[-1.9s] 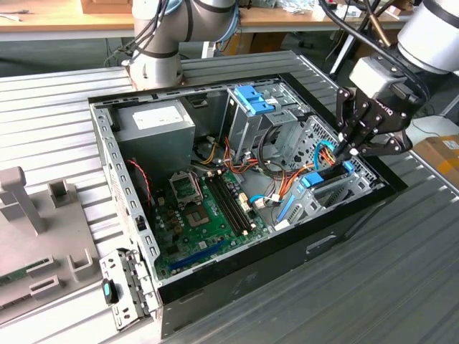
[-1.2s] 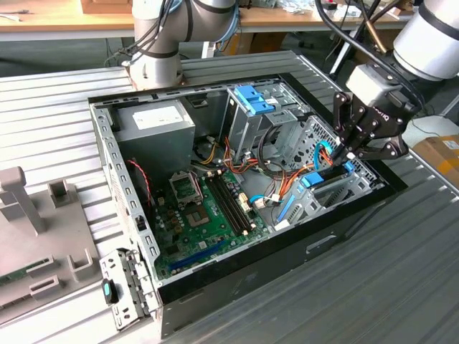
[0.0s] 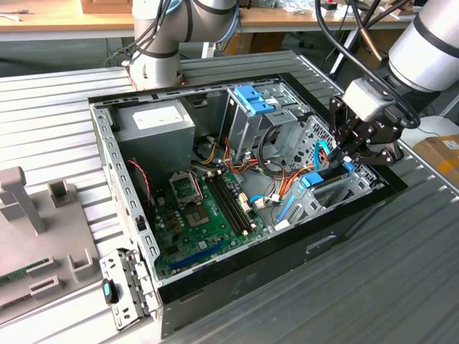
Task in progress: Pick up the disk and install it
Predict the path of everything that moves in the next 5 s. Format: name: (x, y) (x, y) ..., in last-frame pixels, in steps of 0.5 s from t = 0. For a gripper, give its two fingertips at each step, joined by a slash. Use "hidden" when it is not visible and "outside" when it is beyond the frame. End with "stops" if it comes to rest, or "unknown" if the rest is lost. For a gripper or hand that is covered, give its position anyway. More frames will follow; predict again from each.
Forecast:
blue SATA cable: (321, 151) (321, 152) (321, 154) (322, 157) (323, 157) (324, 156) (326, 156) (327, 156) stops
gripper: (334, 158)/(336, 160) (335, 158)/(337, 161) (332, 161)/(335, 164) (333, 161)/(335, 163) (337, 154)/(339, 157) (341, 153)/(343, 155) (346, 154)/(348, 156) (349, 157)/(352, 159) (351, 157)/(354, 160) (347, 152)/(361, 166) (351, 156)/(365, 170)

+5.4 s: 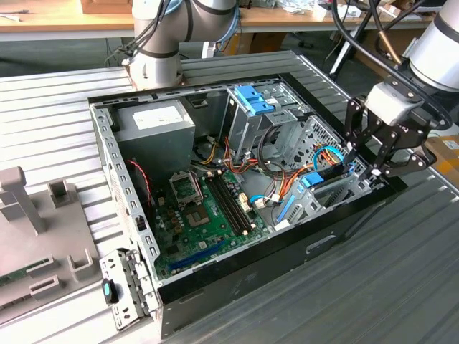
gripper: (351, 160)/(365, 174) (350, 160)/(364, 174) (348, 160)/(362, 174) (347, 160)/(362, 175) (347, 160)/(361, 175) (346, 159)/(363, 176) (345, 157)/(365, 177) (341, 154)/(361, 173) (333, 151)/(353, 170) (327, 145)/(347, 163) (327, 145)/(347, 163)

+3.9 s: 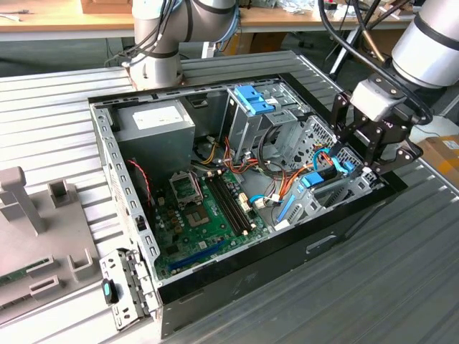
gripper: (335, 152)/(355, 172) (327, 145)/(347, 164) (327, 145)/(347, 163) (329, 145)/(348, 163) (332, 147)/(352, 166) (336, 152)/(356, 171) (334, 154)/(354, 173) (330, 158)/(350, 177) (329, 159)/(348, 178) (332, 153)/(352, 172) (336, 150)/(356, 169)

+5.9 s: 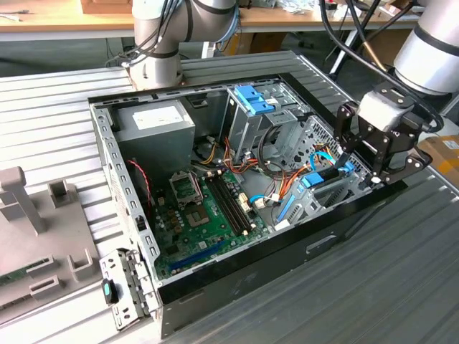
gripper: (343, 165)/(364, 183) (343, 165)/(365, 183) (339, 160)/(370, 186) (339, 160)/(370, 186) (349, 172)/(356, 178) (352, 174)/(353, 175) (342, 171)/(342, 171) (337, 168)/(337, 168) stops

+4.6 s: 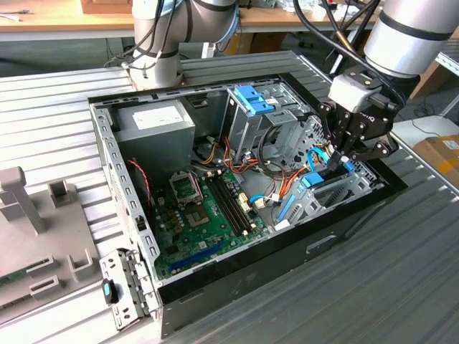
gripper: (335, 164)/(335, 164) (335, 165)/(335, 165) (333, 163)/(334, 163) (334, 164)/(335, 164) (333, 164)/(334, 164) (333, 163)/(334, 163) (334, 163)/(334, 163) (333, 165)/(333, 165) (332, 166)/(333, 166) (333, 161)/(336, 164) (339, 153)/(342, 156)

